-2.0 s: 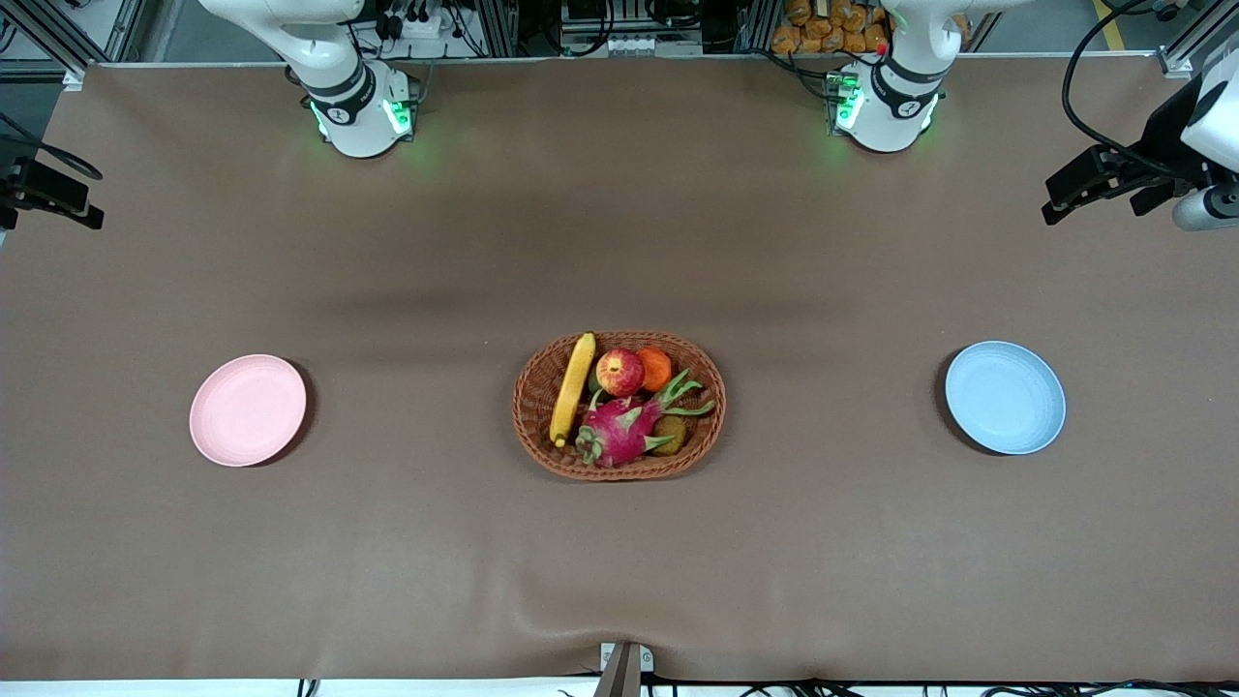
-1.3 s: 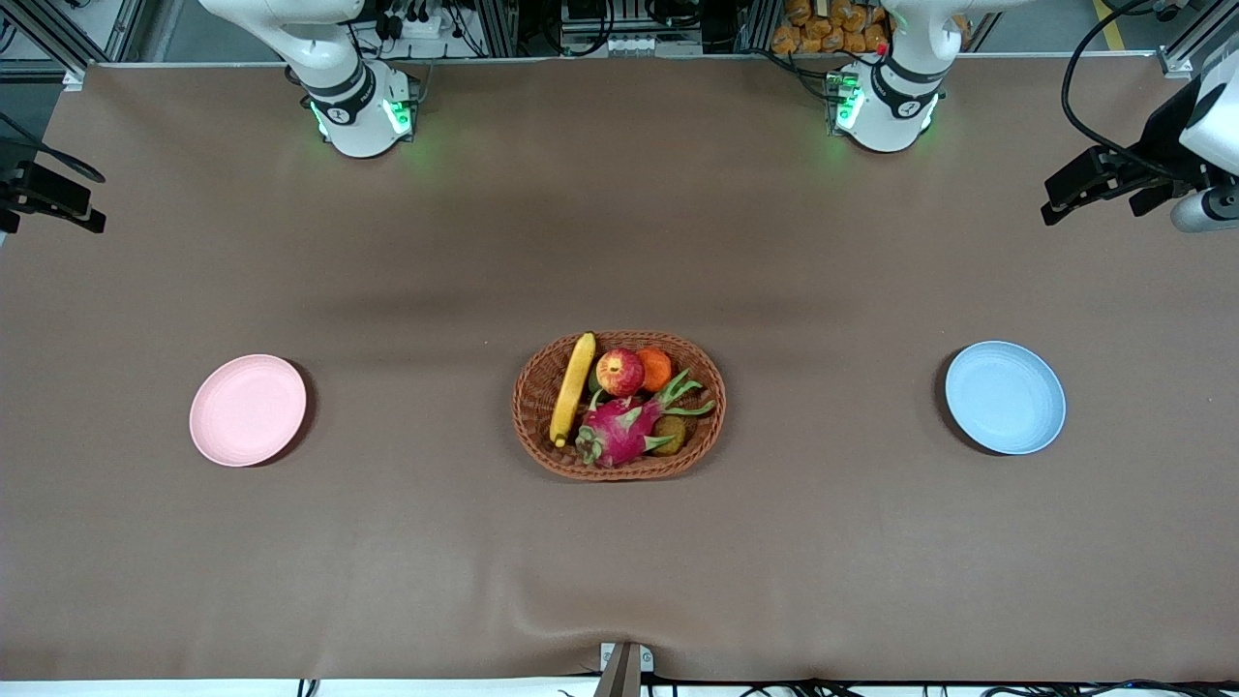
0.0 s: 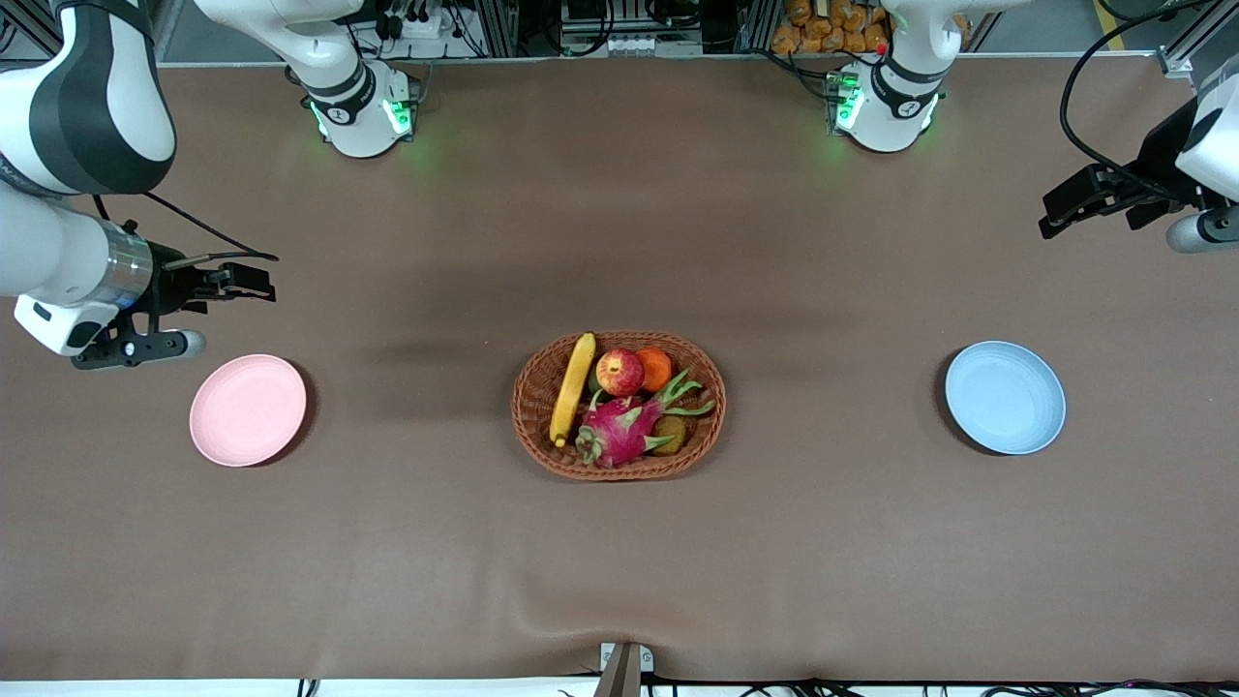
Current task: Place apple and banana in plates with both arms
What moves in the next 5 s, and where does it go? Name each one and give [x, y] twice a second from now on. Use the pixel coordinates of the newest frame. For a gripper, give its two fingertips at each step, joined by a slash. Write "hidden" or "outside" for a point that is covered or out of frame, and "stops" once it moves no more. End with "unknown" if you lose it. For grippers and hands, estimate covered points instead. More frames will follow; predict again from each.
red apple: [619, 372] [619, 372] [619, 372] [619, 372] [619, 372] [619, 372] [619, 372] hidden hidden hidden [655, 376]
robot's left gripper: [1046, 232]/[1126, 222] [1034, 239]/[1113, 231] [913, 328]/[985, 331] [787, 350]/[854, 356] [711, 369]/[774, 378] [658, 393]/[717, 396] [606, 385]/[664, 383] [603, 380]/[660, 381] [595, 372]/[650, 372] [595, 369]/[641, 369] [602, 377]/[647, 376]
robot's right gripper: [206, 305]/[270, 295] [123, 282]/[191, 277] [59, 247]/[134, 246] [45, 231]/[123, 230] [46, 232]/[123, 231] outside/[45, 223] [24, 251]/[85, 262] [93, 291]/[150, 298] [138, 310]/[189, 320] [181, 327]/[234, 336] [228, 334]/[282, 341]

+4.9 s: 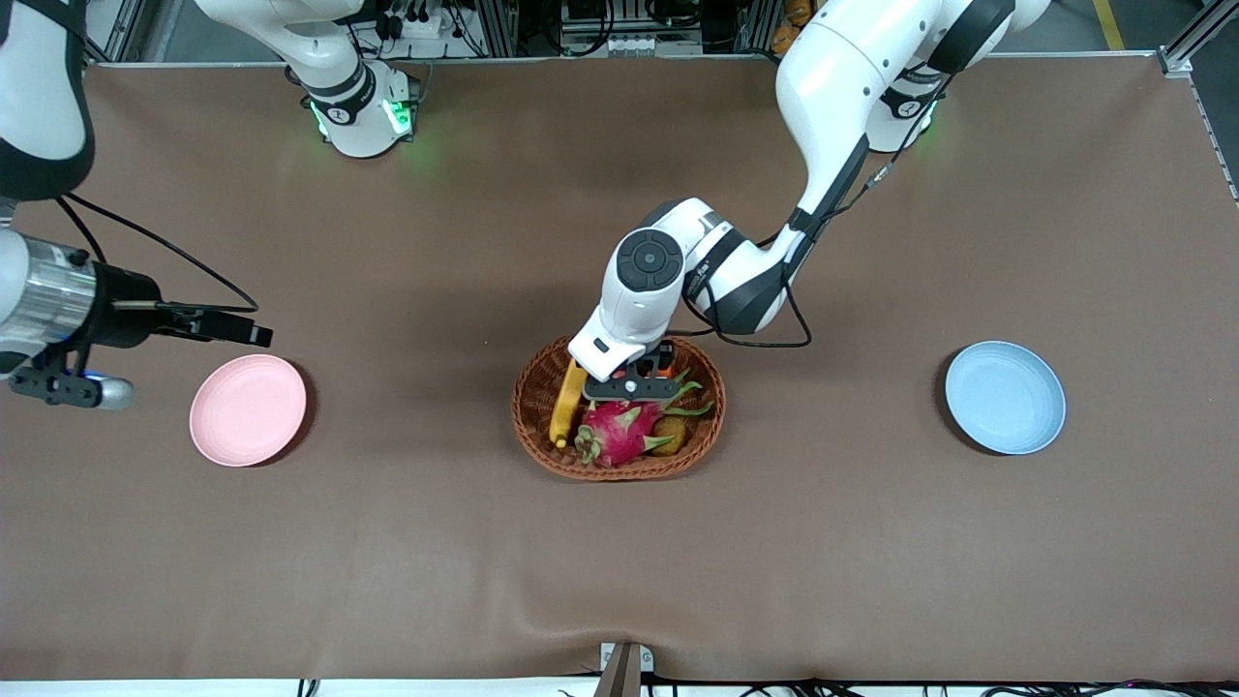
red apple: [619, 372] [753, 387] [887, 403] [1019, 418] [1037, 390] [1035, 388] [1025, 394] [1016, 399] stops
robot's left gripper: [595, 370]/[639, 370] [715, 399]/[767, 392] [892, 433]/[944, 423] [998, 422]/[1048, 417] [1031, 390]/[1071, 386] [1010, 387]/[1044, 386] [999, 398]/[1040, 397] [1045, 391]/[1094, 389] [1065, 358]/[1119, 346] [1008, 343]/[1064, 318] [993, 319]/[1060, 295]
robot's right gripper: [214, 331]/[269, 339] [269, 350]/[324, 356] [324, 359]/[383, 359] [455, 358]/[515, 344] [515, 370]/[571, 366] [545, 359]/[598, 358] [549, 363]/[601, 365] [548, 363]/[600, 365] [543, 360]/[595, 362] [542, 358]/[590, 361] [530, 362]/[572, 366]

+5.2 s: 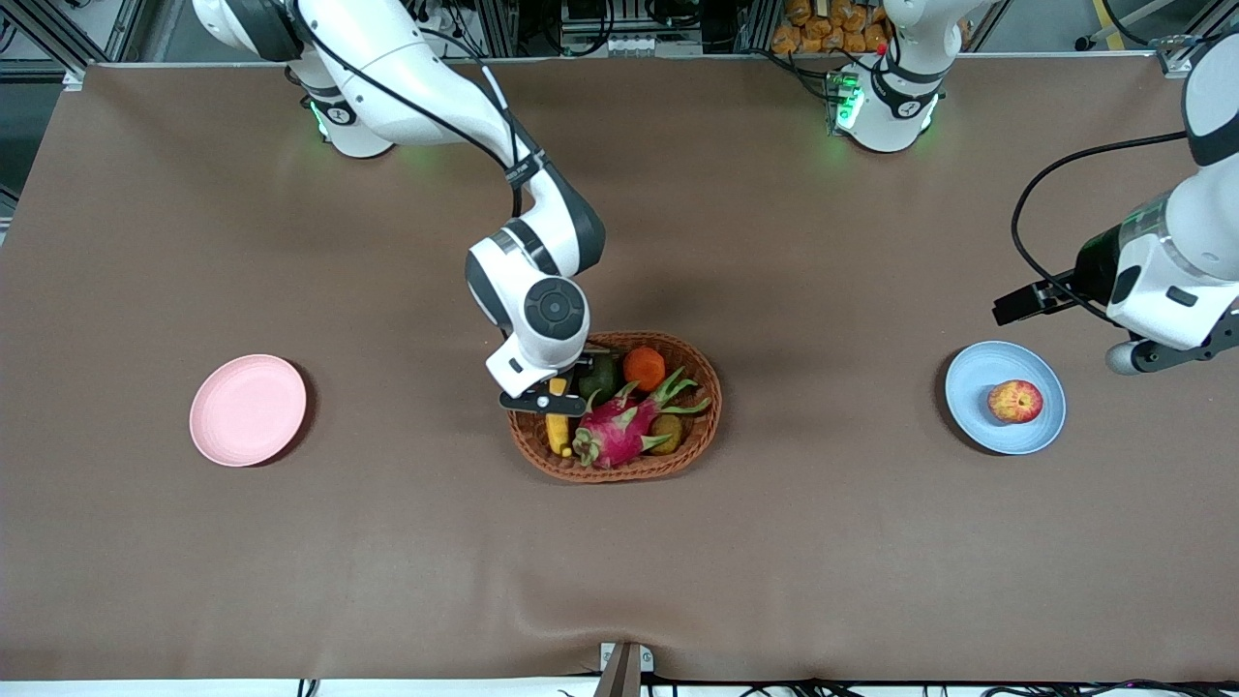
yellow banana: [560, 399] [558, 401] [558, 401] [558, 401] [538, 401] [454, 403] [370, 404] [285, 401] [216, 397] [190, 391] [232, 395]
robot's left gripper: [1001, 317]/[1070, 295] [1042, 316]/[1117, 294] [1082, 300]/[1162, 279] [1115, 241]/[1200, 224] [1148, 207]/[1237, 192] [1141, 211]/[1228, 197] [1140, 211]/[1226, 197] [1134, 211]/[1220, 197] [1114, 216]/[1200, 204] [1102, 230]/[1189, 221] [1094, 242]/[1179, 233]
robot's right gripper: [523, 367]/[566, 372] [527, 371]/[570, 374] [535, 373]/[571, 372] [540, 374]/[567, 373] [544, 375]/[565, 374] [523, 354]/[546, 354] [374, 367]/[400, 366] [269, 362]/[295, 363] [178, 360]/[203, 360] [174, 355]/[197, 355] [212, 359]/[233, 359]

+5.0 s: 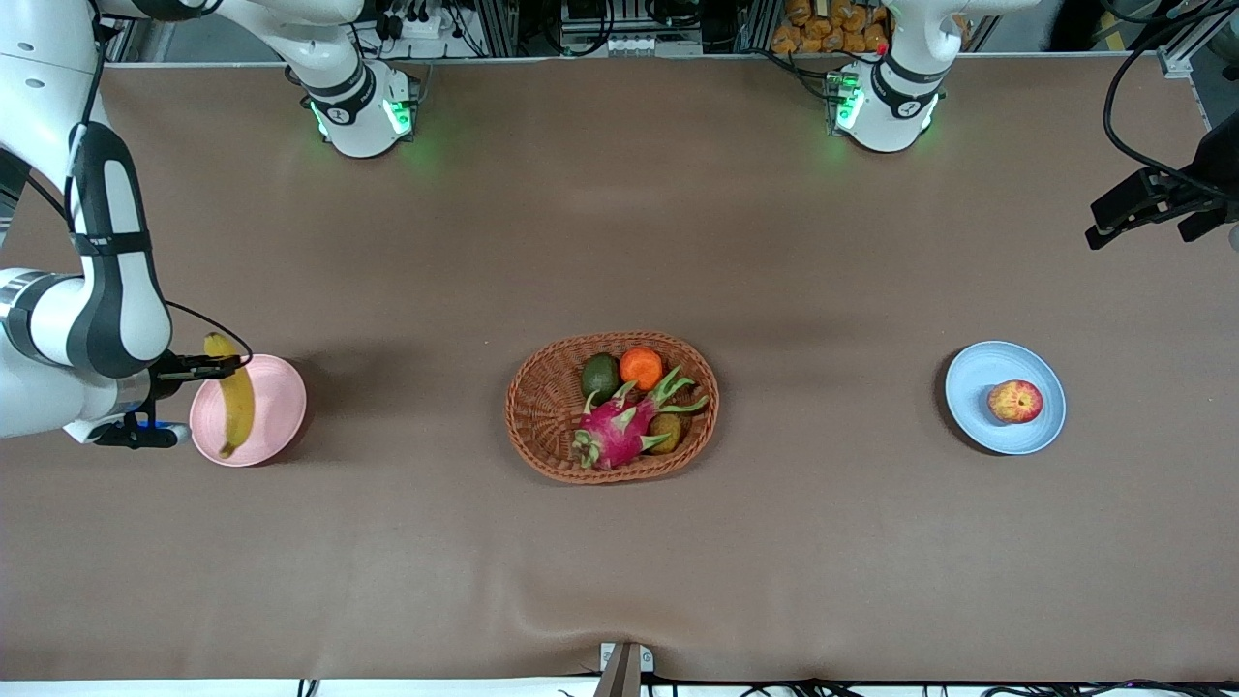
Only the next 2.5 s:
yellow banana: [234, 395] [262, 385] stops
robot's right gripper: [211, 359]/[234, 360] [180, 365]/[232, 365] [92, 364]/[157, 364] [37, 272]/[111, 275] [51, 251]/[127, 253] [56, 231]/[135, 232]

